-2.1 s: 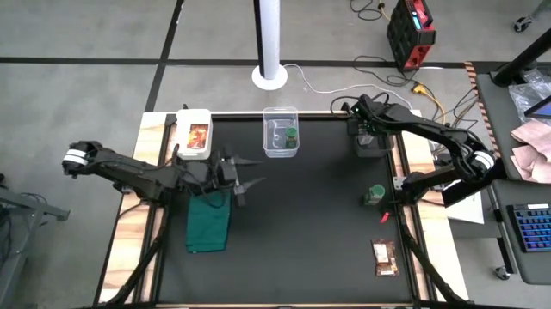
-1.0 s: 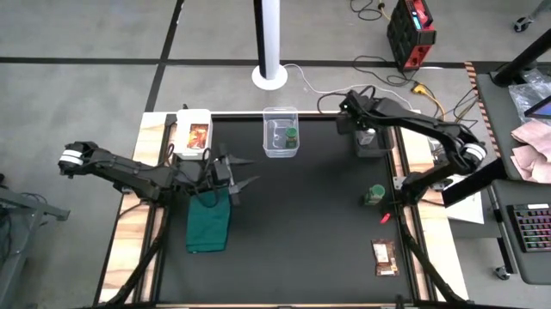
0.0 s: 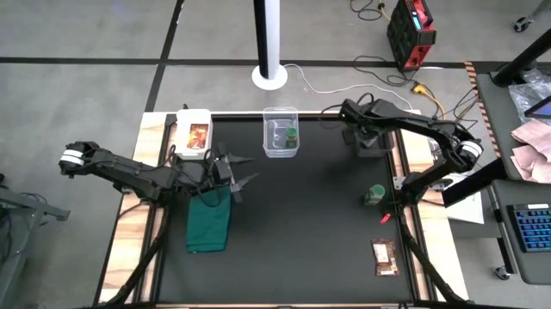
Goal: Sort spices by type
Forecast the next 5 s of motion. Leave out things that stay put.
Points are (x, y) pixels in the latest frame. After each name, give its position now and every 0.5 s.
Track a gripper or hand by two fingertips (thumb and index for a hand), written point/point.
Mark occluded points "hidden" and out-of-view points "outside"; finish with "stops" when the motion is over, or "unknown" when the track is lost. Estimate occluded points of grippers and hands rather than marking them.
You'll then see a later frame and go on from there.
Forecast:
right gripper: (358, 142)/(369, 133) (361, 142)/(373, 134) (364, 142)/(376, 134) (366, 141)/(379, 134) (357, 156)/(366, 146) (345, 191)/(342, 174) (368, 202)/(367, 181) (371, 203)/(369, 184) stops

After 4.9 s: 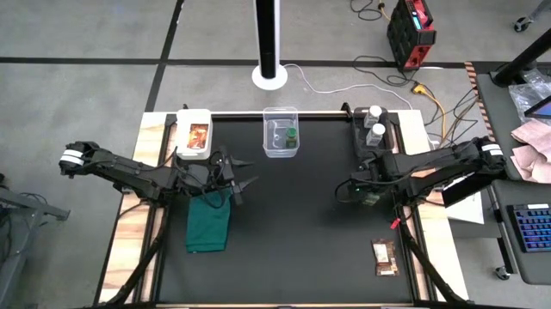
green-capped spice jar: (374, 195) (373, 194) (324, 188) (299, 186) (276, 186) (271, 186) (271, 187) (271, 183) (271, 183) (271, 183) hidden
left gripper: (254, 163)/(258, 177) (254, 163)/(259, 178) (256, 167)/(261, 182) (263, 171)/(267, 186) (270, 175)/(273, 191) (273, 179)/(275, 193) (273, 182)/(275, 193) (270, 179)/(273, 190) (270, 179)/(273, 190) (270, 178)/(273, 190) (260, 166)/(270, 186)
right gripper: (373, 202)/(371, 188) (372, 201)/(370, 187) (322, 194)/(319, 181) (297, 193)/(296, 179) (275, 192)/(274, 179) (271, 193)/(269, 178) (274, 195)/(271, 176) (287, 187)/(284, 166) (279, 190)/(276, 171) (274, 190)/(271, 175) (283, 148)/(282, 135)

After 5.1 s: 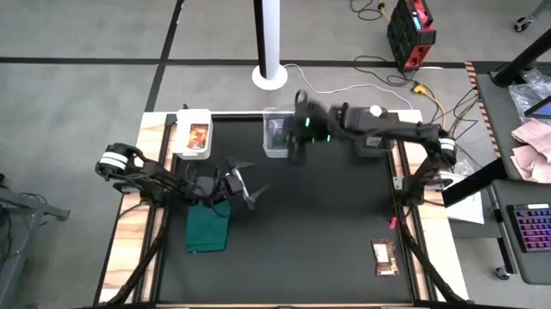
left gripper: (257, 163)/(269, 185) (231, 146)/(251, 163) (222, 139)/(242, 154) (215, 134)/(235, 147) (214, 134)/(235, 147) (214, 134)/(235, 146) (214, 134)/(235, 146) (215, 135)/(236, 148) (216, 137)/(238, 151) (218, 139)/(240, 153) (225, 142)/(246, 157)
right gripper: (285, 138)/(285, 125) (281, 121)/(269, 117) (281, 120)/(269, 116) (281, 119)/(269, 115) (280, 120)/(269, 116) (281, 121)/(269, 117) (283, 122)/(269, 119) (284, 123)/(270, 118) (285, 123)/(271, 116) (286, 123)/(271, 114) (284, 132)/(275, 125)
human hand: outside (308, 307)/(312, 298) (308, 302)/(308, 287) (308, 297)/(306, 279) (308, 298)/(306, 280) (308, 298)/(306, 281) (307, 297)/(307, 276) (311, 300)/(314, 281) (316, 303)/(321, 289) (320, 306)/(329, 296) outside

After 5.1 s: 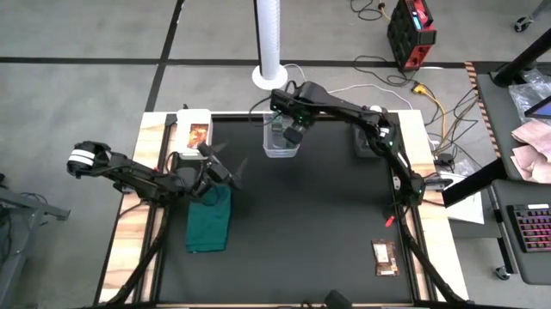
right gripper: (283, 134)/(275, 128) (281, 139)/(275, 134) (283, 140)/(277, 136) (288, 139)/(279, 134) (293, 139)/(280, 131) (294, 140)/(280, 131) (294, 139)/(282, 131) (293, 140)/(282, 133) stops

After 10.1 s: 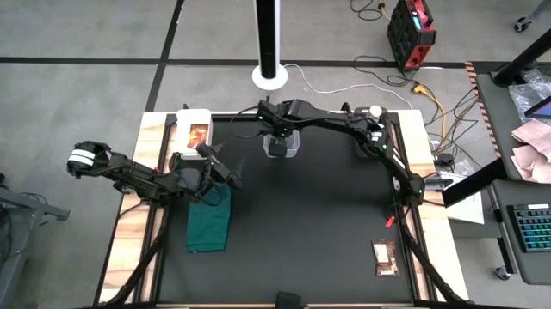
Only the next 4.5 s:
brown spice packet: (385, 257) (385, 257) (385, 257) (385, 257) (385, 257) (385, 257) (385, 257) (385, 258) (365, 249) (333, 233)
left gripper: (226, 142)/(244, 158) (226, 142)/(245, 158) (229, 145)/(249, 161) (233, 148)/(253, 164) (240, 154)/(257, 173) (246, 159)/(260, 180) (246, 159)/(261, 180) (247, 158)/(261, 180) (251, 164)/(263, 187) (258, 175)/(265, 200)
right gripper: (285, 139)/(270, 137) (286, 138)/(269, 136) (288, 156)/(276, 149) (291, 173)/(282, 161) (322, 218)/(313, 203) (366, 260)/(354, 245) (383, 263)/(370, 252) (384, 260)/(375, 253) (364, 250)/(360, 245) (335, 235)/(331, 231)

